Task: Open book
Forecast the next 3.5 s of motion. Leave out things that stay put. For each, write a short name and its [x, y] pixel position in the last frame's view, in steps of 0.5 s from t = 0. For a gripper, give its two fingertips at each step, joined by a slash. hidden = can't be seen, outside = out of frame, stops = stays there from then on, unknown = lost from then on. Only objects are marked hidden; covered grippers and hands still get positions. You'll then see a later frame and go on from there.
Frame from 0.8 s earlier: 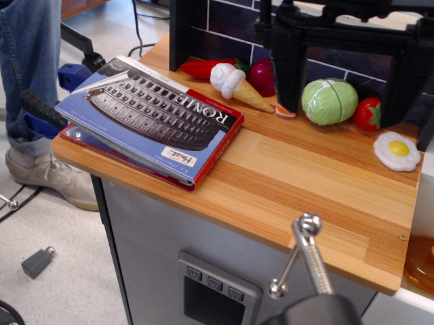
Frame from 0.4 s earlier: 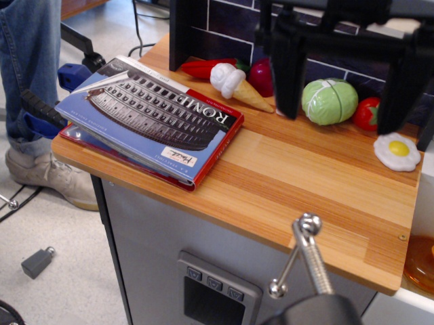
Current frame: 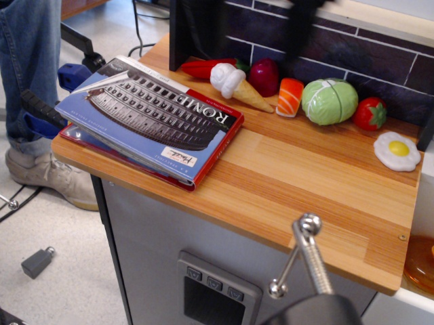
blue and red Rome book: [149, 123] [149, 123] [149, 123] [149, 123] [149, 123] [150, 124] [154, 116] [164, 113]
black robot gripper: [207, 51]/[292, 60] [112, 38]/[175, 44] [56, 38]/[104, 43] [56, 55]/[101, 62] [56, 73]/[98, 81] [68, 93]/[111, 100] [91, 59]/[137, 59] [177, 34]/[226, 31]

